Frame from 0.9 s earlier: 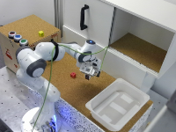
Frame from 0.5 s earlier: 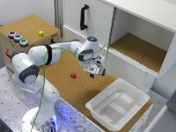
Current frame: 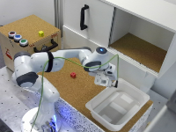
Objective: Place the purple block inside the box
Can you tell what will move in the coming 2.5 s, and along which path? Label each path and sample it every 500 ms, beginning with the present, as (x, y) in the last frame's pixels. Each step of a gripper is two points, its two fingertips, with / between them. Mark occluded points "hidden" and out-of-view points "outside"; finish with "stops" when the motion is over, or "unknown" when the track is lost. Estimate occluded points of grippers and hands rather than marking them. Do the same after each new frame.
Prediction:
purple block: hidden (118, 94) (120, 98) (122, 101) (122, 103) (122, 104)
gripper: (106, 81)/(102, 80) (118, 89)/(114, 88) (126, 97)/(122, 96) (127, 100)/(123, 99) (128, 100)/(122, 99) (130, 95)/(119, 92)

